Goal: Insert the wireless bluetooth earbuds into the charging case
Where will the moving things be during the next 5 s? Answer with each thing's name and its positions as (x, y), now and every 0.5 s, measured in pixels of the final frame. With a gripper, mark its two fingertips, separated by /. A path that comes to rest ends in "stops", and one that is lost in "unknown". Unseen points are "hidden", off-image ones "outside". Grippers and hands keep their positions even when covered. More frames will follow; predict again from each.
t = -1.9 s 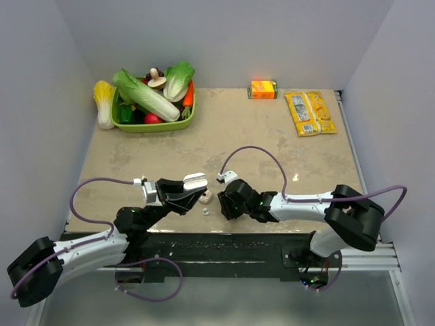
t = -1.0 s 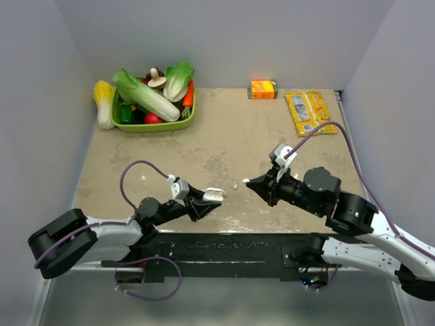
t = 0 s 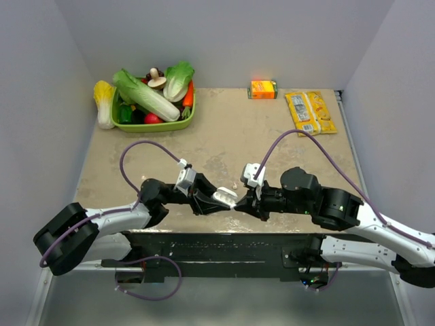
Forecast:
white charging case: (225, 197) (226, 198) (225, 198) (226, 194) (220, 194) (208, 196) (202, 198) stops
white earbud: (233, 206) (231, 203) (230, 201) (231, 198) (225, 198) (213, 200) (207, 201) stops
robot's left gripper: (232, 200)/(230, 207) (232, 203)/(231, 209) (233, 202)/(231, 209) (234, 198)/(232, 205) (230, 196)/(229, 203) (214, 197)/(214, 204) (210, 199)/(211, 206) stops
robot's right gripper: (235, 205)/(235, 205) (232, 201)/(232, 201) (232, 200)/(232, 199) (232, 199)/(234, 194) (254, 173)/(266, 164) (219, 206)/(224, 201) (199, 216)/(204, 211) (199, 213)/(203, 209) (207, 213)/(207, 213) (207, 214)/(207, 214) (216, 199)/(216, 199)

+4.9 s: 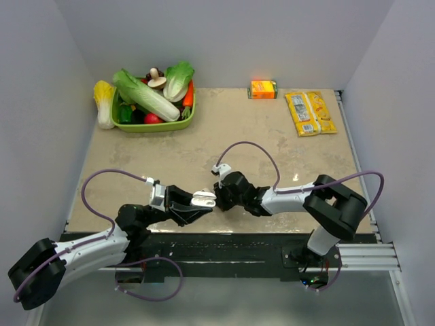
robot's right gripper: (214, 202)/(214, 202) (208, 206)/(208, 206) (200, 211)/(200, 211) (204, 206)/(204, 206) (219, 204)/(219, 204) (209, 204)/(212, 201) (207, 205)/(207, 205) (218, 198)/(219, 197) (218, 194)/(222, 191) (213, 195)/(216, 193) (212, 195)/(216, 193)

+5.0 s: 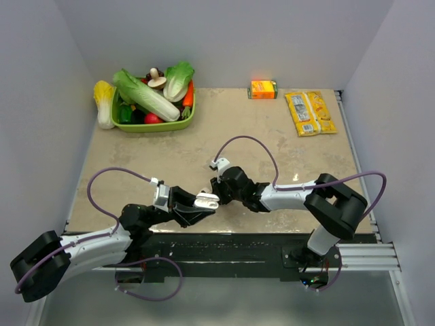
white charging case: (207, 201) (207, 201) (209, 201) (213, 200) (217, 200) (221, 202) (225, 204) (226, 205) (228, 204) (228, 199) (227, 196)
white earbud: (212, 204) (213, 204) (214, 204) (218, 203) (222, 204) (226, 207) (229, 209) (230, 211) (232, 209) (232, 203) hidden
white earbud: hidden hidden hidden (243, 161) (239, 169) (231, 184) (223, 199) (221, 203) (223, 203) (223, 198) hidden
robot's left gripper: (214, 203)/(215, 210) (214, 203)/(215, 210) (215, 203)/(215, 210) (215, 202)/(216, 209) (226, 200)/(227, 206) (233, 203)/(233, 210) (233, 206)/(232, 213) (234, 209)/(232, 216) (234, 207)/(233, 214) (235, 202)/(234, 209) (234, 200)/(233, 207)
robot's right gripper: (212, 195)/(216, 193) (215, 193)/(219, 191) (220, 192)/(222, 190) (229, 181)/(229, 181) (235, 174)/(235, 174) (224, 199)/(224, 199) (223, 198)/(223, 198) (222, 203)/(222, 203) (225, 202)/(229, 193) (238, 178)/(242, 175) (235, 181)/(240, 177)

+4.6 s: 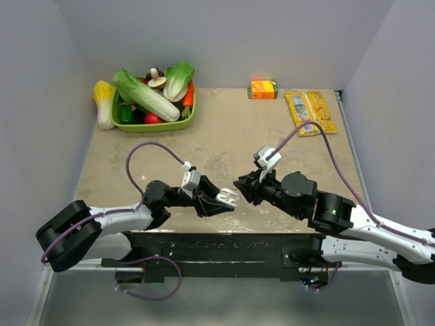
white charging case: (228, 198) (227, 196) (226, 194) (221, 159) (231, 147) (232, 149) (227, 151) stops
robot's left gripper: (235, 201)/(234, 208) (234, 200)/(233, 207) (234, 200)/(233, 207) (224, 161)/(228, 164) (232, 151)/(237, 151) (233, 152)/(239, 152) (208, 148)/(225, 146) (179, 186)/(192, 184) (182, 194)/(184, 193) (193, 194)/(193, 194) (203, 199)/(203, 199)
robot's right gripper: (234, 181)/(238, 178) (233, 181)/(237, 177) (228, 186)/(232, 182) (241, 178)/(249, 174) (235, 190)/(243, 187) (236, 190)/(243, 187) (238, 189)/(246, 186) (227, 201)/(233, 198) (216, 205)/(216, 204) (216, 203)/(216, 203) (222, 204)/(222, 203)

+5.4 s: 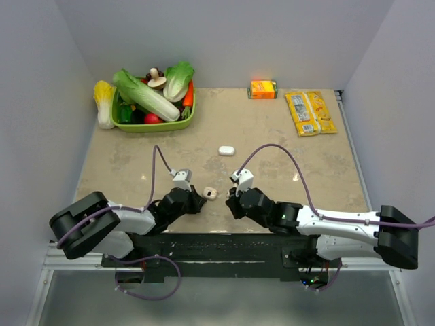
beige charging case: (210, 194) (211, 194) hidden hidden hidden hidden (204, 182) (210, 194) (214, 199) (215, 196) (215, 195)
robot's left gripper: (205, 199)/(205, 199) (187, 191)/(208, 195) (196, 184)/(217, 191) (198, 189)/(217, 196) (201, 189)/(217, 195) (203, 190)/(216, 194) (201, 181)/(213, 186) (209, 189)/(217, 201) (215, 190)/(222, 204) stops
robot's right gripper: (226, 202)/(227, 201) (229, 203)/(233, 200) (231, 202)/(237, 199) (233, 200)/(239, 197) (235, 200)/(241, 197) (236, 200)/(242, 196) (234, 190)/(246, 184) (218, 182)/(233, 175) (213, 190)/(226, 182) (212, 193)/(224, 186) (216, 190)/(228, 184)

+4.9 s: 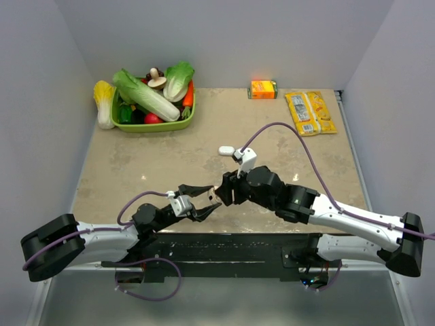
beige charging case: (215, 196) (217, 194) (216, 194) (214, 194) (216, 193) (223, 185) (227, 193) (228, 197) (228, 199) (218, 194) (207, 188)
robot's left gripper: (214, 188)/(221, 202) (214, 187)/(221, 201) (213, 186)/(220, 200) (213, 186)/(220, 200) (213, 185)/(220, 200) (209, 179)/(223, 202) (228, 184)/(231, 209) (236, 198)/(234, 216) (235, 200)/(234, 211) (235, 202)/(234, 209) (221, 200)/(222, 206)
robot's right gripper: (216, 190)/(228, 184) (222, 184)/(233, 178) (217, 183)/(225, 179) (215, 189)/(221, 186) (219, 188)/(219, 187) (228, 177)/(228, 177) (230, 183)/(230, 182) (230, 189)/(231, 188) (230, 189)/(230, 189) (229, 191)/(230, 189) (240, 161)/(252, 155)

